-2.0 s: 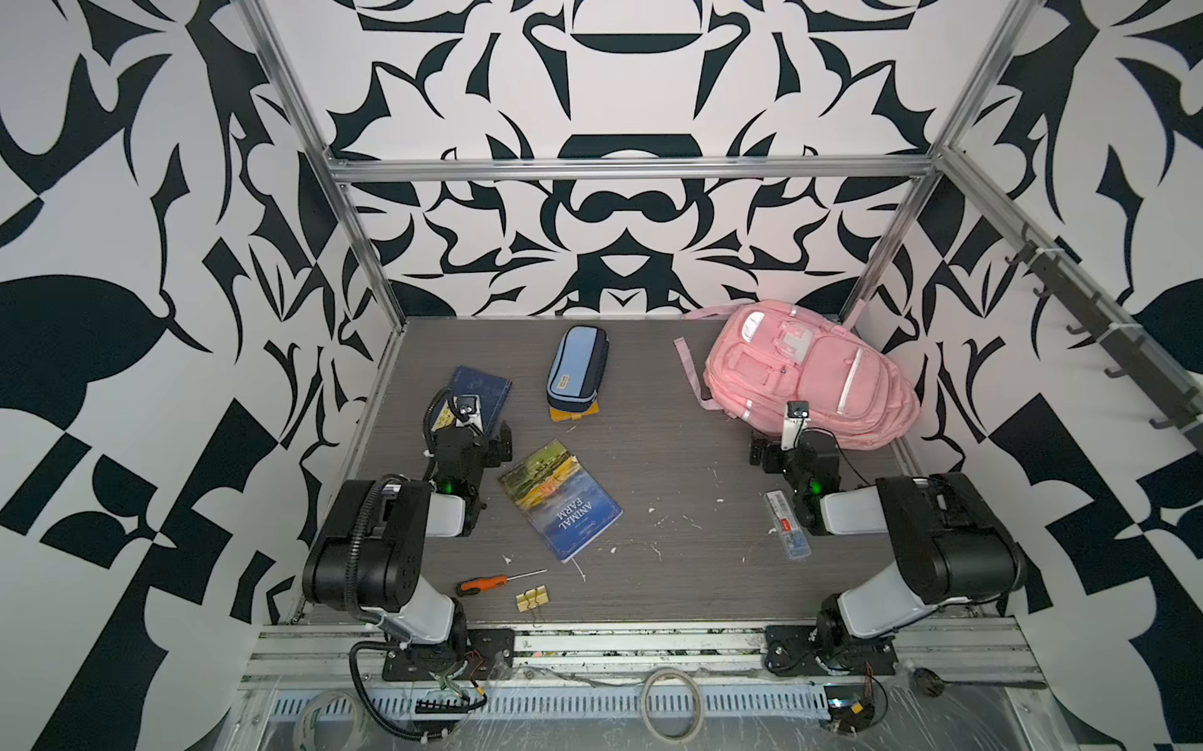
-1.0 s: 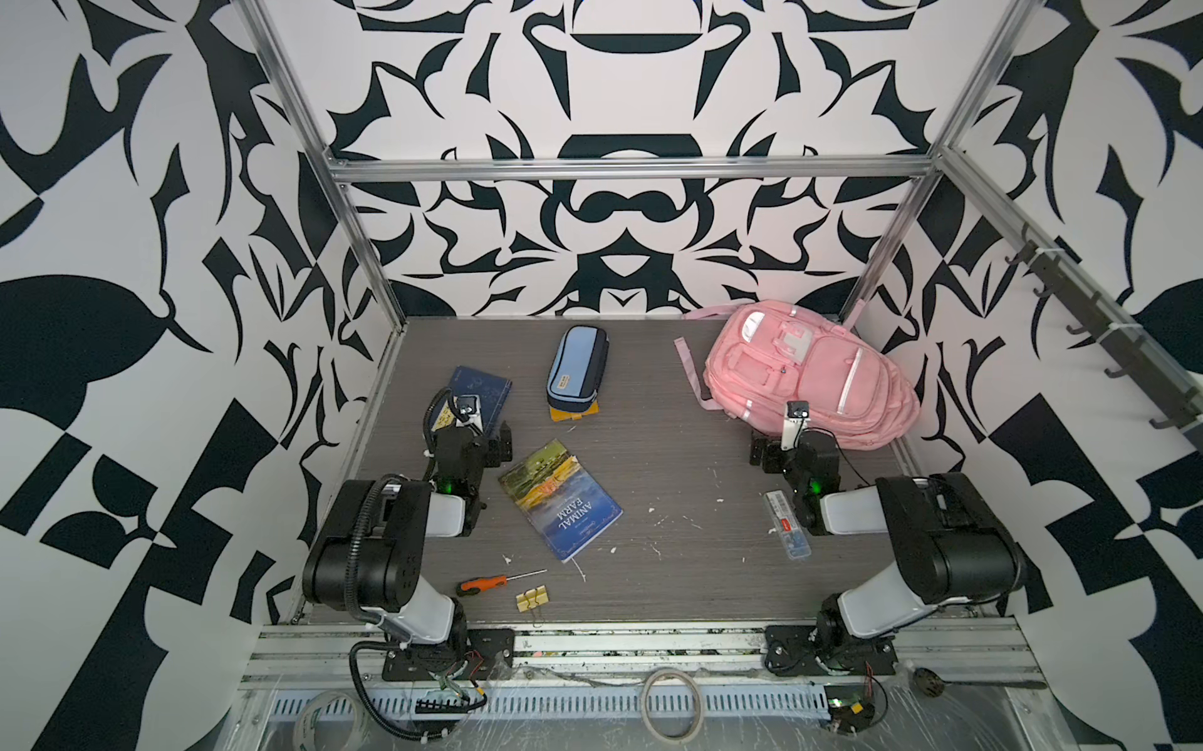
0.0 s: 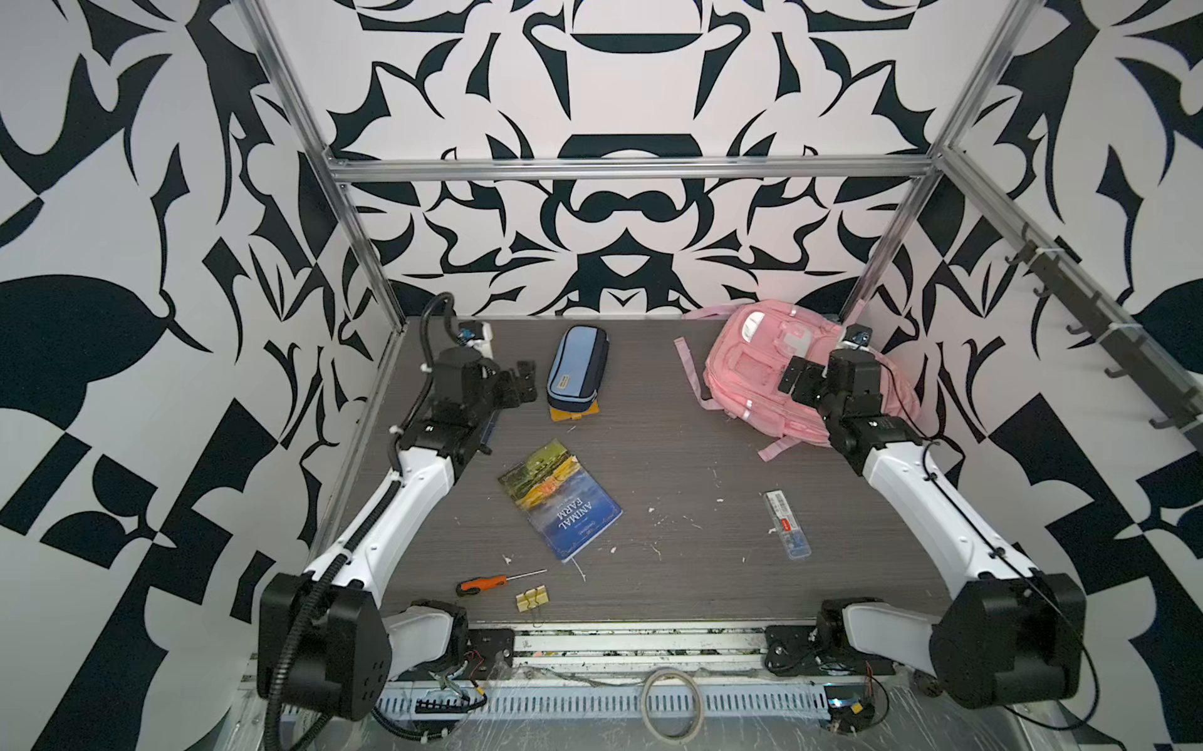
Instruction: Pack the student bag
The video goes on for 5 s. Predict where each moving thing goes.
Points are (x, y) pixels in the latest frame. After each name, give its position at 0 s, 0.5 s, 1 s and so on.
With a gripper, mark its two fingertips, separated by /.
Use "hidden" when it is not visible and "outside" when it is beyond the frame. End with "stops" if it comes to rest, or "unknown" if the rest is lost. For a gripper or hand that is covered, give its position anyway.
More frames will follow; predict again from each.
pink backpack: (810, 374) (810, 374) (810, 374) (810, 374) (782, 376) (720, 379) (720, 379) (714, 381) (704, 385) (678, 391) (673, 394)
blue pencil case: (577, 366) (577, 366) (577, 366) (577, 366) (573, 366) (553, 366) (545, 363) stops
flat yellow item: (573, 407) hidden (573, 407) (573, 407) hidden (543, 403) (534, 402) (530, 402) (530, 402) hidden (530, 402)
robot's left gripper: (486, 371)/(533, 365) (660, 417)/(700, 409) (703, 418)/(735, 395) (723, 398)/(728, 393) (692, 382)/(693, 381) (619, 374)/(656, 359) (667, 443)/(705, 427) (678, 434)/(695, 422) (660, 421)/(661, 420) (607, 412)/(624, 403) (644, 404)/(682, 416)
robot's right gripper: (791, 364)/(842, 381) (783, 377)/(832, 396) (790, 393)/(839, 413) (787, 399)/(837, 415) (786, 392)/(833, 408) (791, 396)/(838, 415) (795, 413)/(828, 444) (796, 427)/(808, 441) (767, 435)/(770, 437) (706, 443)/(724, 450) (771, 398)/(796, 418)

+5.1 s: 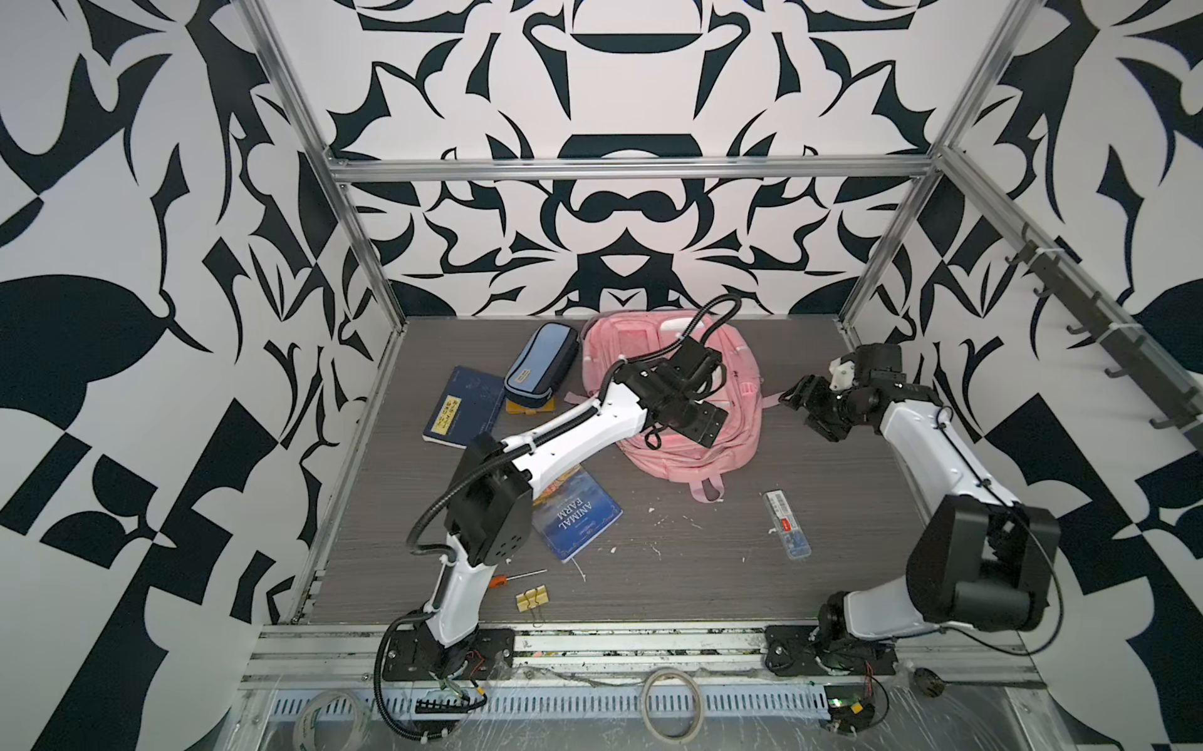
pink backpack: (673, 394) (672, 394) (665, 392) (661, 414) (654, 436) (641, 451) (635, 460) stops
robot's left gripper: (677, 409)/(714, 427) (686, 411)/(715, 443) (694, 426)/(695, 427) (688, 426)/(688, 427) (658, 412)/(659, 414) (635, 421)/(635, 422) (637, 427)/(638, 428) stops
robot's right gripper: (780, 399)/(803, 419) (779, 405)/(802, 425) (782, 412)/(805, 431) (761, 411)/(789, 417) (754, 432)/(783, 414) (738, 458)/(759, 438) (733, 469)/(750, 451) (723, 467)/(738, 450) (715, 469)/(726, 456) (716, 464)/(720, 460) (724, 461)/(727, 459)

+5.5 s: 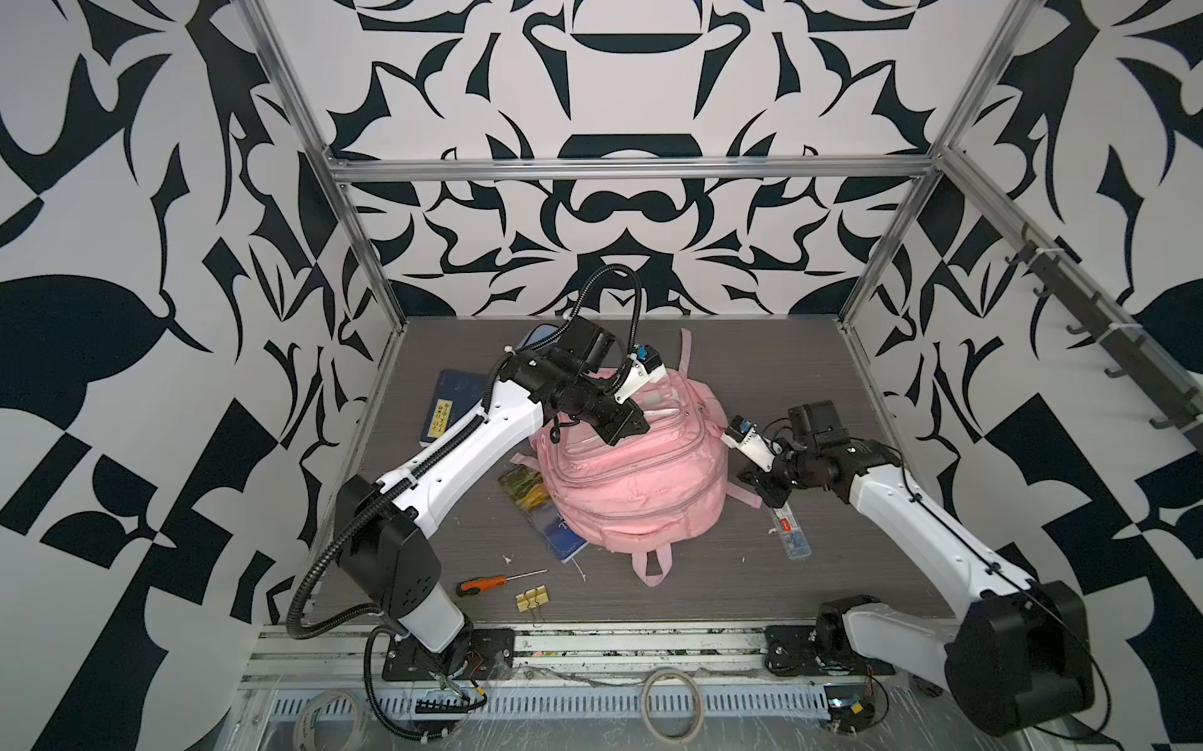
pink backpack: (633, 460) (633, 462) (621, 471) (617, 471) stops
robot's left gripper: (644, 427)/(645, 428) (648, 433)/(649, 433) (606, 441)/(631, 465) (655, 464)/(687, 499) (657, 455)/(684, 478) (612, 489)/(650, 520) (601, 506)/(634, 543) (602, 497)/(625, 525) (616, 492)/(634, 521) (639, 505)/(641, 507) (620, 458)/(622, 460)
robot's right gripper: (740, 477)/(740, 476) (739, 473)/(759, 455) (751, 443)/(779, 438) (760, 426)/(805, 431) (753, 430)/(799, 436) (771, 436)/(821, 446) (757, 448)/(806, 453) (742, 441)/(788, 441) (741, 444)/(786, 444) (742, 448)/(786, 447) (723, 457)/(748, 444)

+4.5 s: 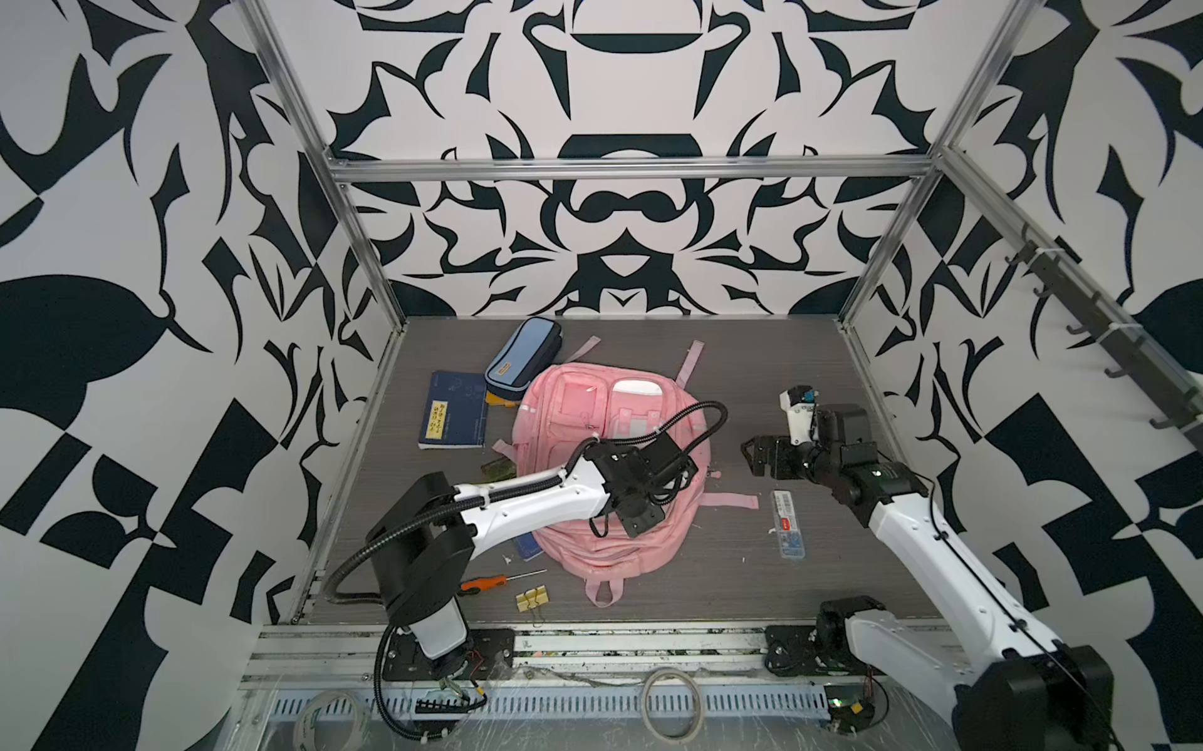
pink backpack: (609, 469) (608, 470) (607, 473) (605, 480) (605, 482) (607, 479) (607, 479) (611, 474) (617, 465) (635, 458) (643, 449)
robot's left gripper: (639, 505)/(641, 507) (620, 458)/(622, 460) (603, 457)/(605, 459) (603, 460)/(604, 462) (603, 463)/(605, 465) (603, 458)/(604, 459) (603, 459)/(605, 461) (607, 455)/(608, 456) (626, 437)/(627, 437) (661, 426)/(663, 426) (664, 422)/(666, 422)
robot's right gripper: (742, 448)/(786, 447) (723, 457)/(748, 444) (714, 477)/(736, 468) (700, 465)/(710, 458) (698, 477)/(708, 467) (698, 483)/(703, 478) (703, 479)/(704, 479) (710, 486)/(711, 485) (681, 518)/(681, 516) (644, 533)/(645, 531) (677, 494)/(705, 477)

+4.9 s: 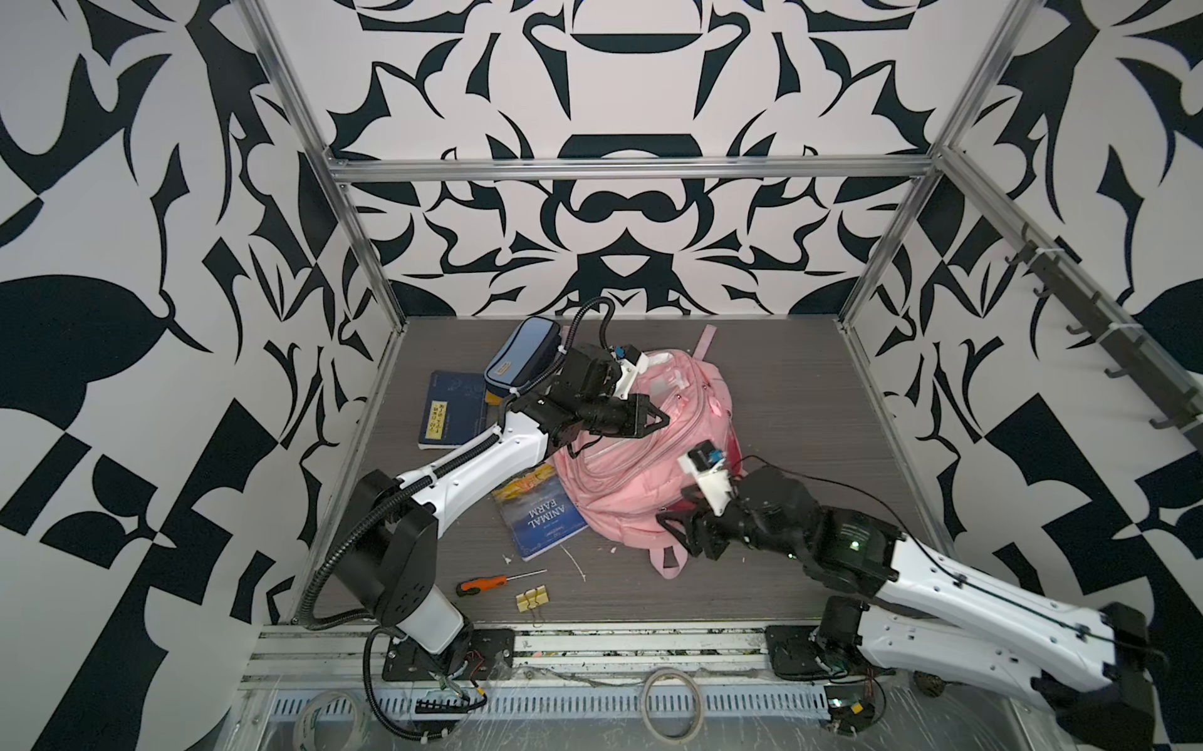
pink backpack: (643, 449) (643, 452) (639, 452) (631, 445) (627, 438) (622, 432) (642, 426) (675, 424) (690, 436) (673, 452) (678, 451)
robot's left gripper: (665, 420)/(666, 420) (664, 426)/(666, 426) (645, 425)/(666, 425) (614, 491)/(635, 499) (626, 499)/(644, 502) (620, 493)/(633, 496) (631, 488)/(647, 492) (646, 485)/(648, 486) (623, 476)/(625, 477) (576, 463)/(578, 464) (585, 444)/(587, 444)
robot's right gripper: (657, 516)/(681, 493) (693, 479)/(719, 479) (682, 472)/(683, 472) (667, 454)/(668, 454) (661, 452)/(661, 452) (653, 457)/(654, 456) (662, 456)/(663, 456) (679, 456)/(680, 456) (707, 452)/(708, 452) (713, 443)/(714, 442) (705, 435)/(706, 434)

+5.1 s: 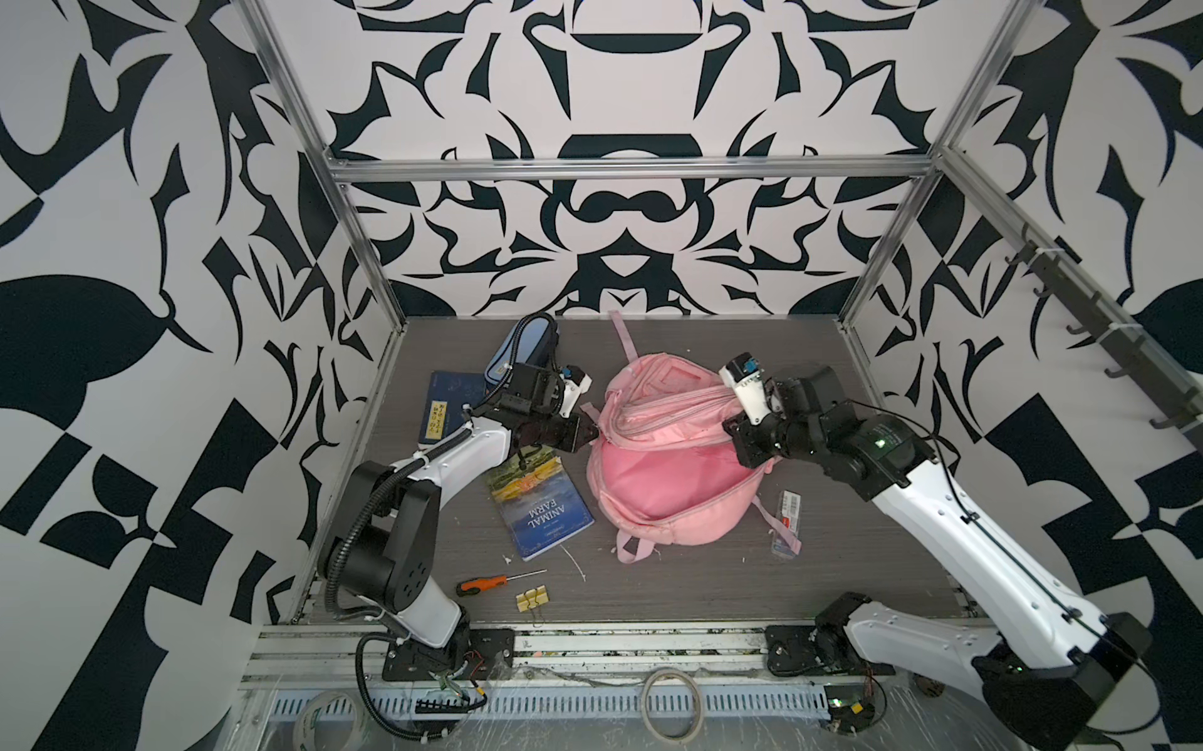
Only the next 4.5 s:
pink backpack: (679, 451) (683, 451) (688, 449) (693, 460) (710, 471) (722, 475) (719, 461) (711, 446) (701, 435) (692, 424)
robot's left gripper: (593, 433)/(595, 434) (587, 440)/(589, 441) (601, 424)/(602, 426) (604, 430)/(606, 431) (624, 436)/(626, 437) (643, 442)/(644, 443) (638, 455)/(640, 456) (621, 449)/(639, 451) (538, 459)/(575, 451) (482, 500)/(523, 481)
robot's right gripper: (722, 426)/(723, 426) (732, 421)/(733, 420) (728, 404)/(729, 404) (721, 426)/(722, 425) (727, 439)/(728, 438) (735, 431)/(736, 429) (747, 419)/(748, 418) (751, 400)/(752, 400) (753, 436)/(770, 434) (726, 470)/(773, 457)

